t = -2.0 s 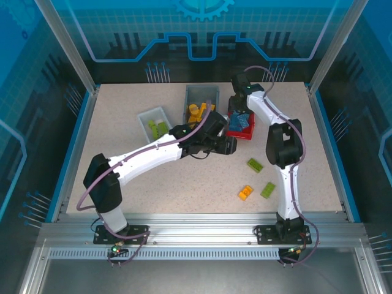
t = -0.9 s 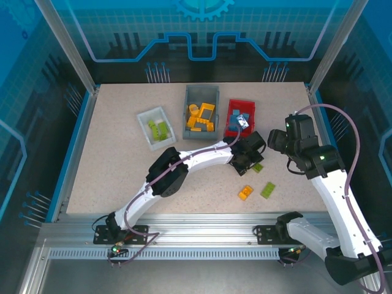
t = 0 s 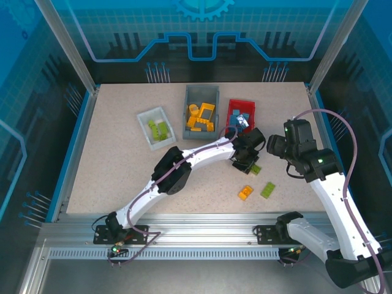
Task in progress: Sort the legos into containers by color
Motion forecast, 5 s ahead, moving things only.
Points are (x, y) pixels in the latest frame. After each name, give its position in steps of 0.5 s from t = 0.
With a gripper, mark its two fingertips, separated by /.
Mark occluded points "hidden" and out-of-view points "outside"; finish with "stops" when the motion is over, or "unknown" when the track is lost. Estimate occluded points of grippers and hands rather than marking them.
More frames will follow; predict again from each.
green lego brick: (253, 167) (216, 165) (179, 144) (155, 132) (151, 134) (150, 134) (150, 134) hidden hidden hidden (150, 134)
orange lego brick: (246, 192) (246, 192) (246, 192) (246, 192) (246, 192) (246, 192) (246, 194) hidden (201, 121) stops
robot's left gripper: (248, 171)/(252, 165) (213, 168)/(217, 163) (151, 132)/(156, 127) (150, 129)/(160, 122) (155, 123)/(165, 115) (192, 163)/(203, 165) (197, 168)/(208, 171) (167, 146)/(181, 146) (167, 142)/(181, 141) (189, 149)/(203, 150) (250, 172)/(264, 182)
robot's right gripper: (274, 142)/(290, 146) (249, 147)/(264, 146) (194, 154)/(207, 148) (178, 146)/(191, 140) (213, 160)/(228, 163) (237, 186)/(252, 197) (242, 190)/(249, 195) (210, 143)/(216, 145) (199, 119)/(206, 119) (201, 112)/(214, 113) (266, 135)/(283, 139)

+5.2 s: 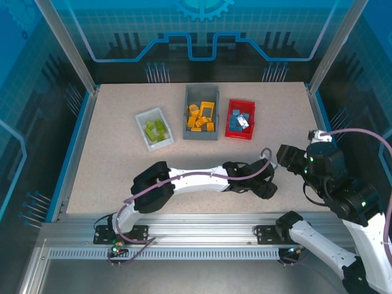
robot's left gripper: (257, 178)/(271, 189) (262, 183)/(276, 193) (263, 186)/(269, 191) (241, 179)/(246, 182) (167, 122)/(173, 121) (152, 129)/(158, 127) (149, 127)/(158, 122) (122, 136)/(140, 123) (111, 154)/(131, 145) (117, 139)/(138, 134) (124, 139)/(145, 137)
robot's right gripper: (283, 147)/(301, 152) (284, 153)/(302, 158) (284, 153)/(303, 158) (283, 150)/(301, 155) (215, 148)/(230, 143) (196, 147)/(210, 141) (196, 150)/(212, 144) (259, 137)/(284, 144) (259, 142)/(282, 143) (256, 139)/(278, 137) (254, 138)/(275, 135)

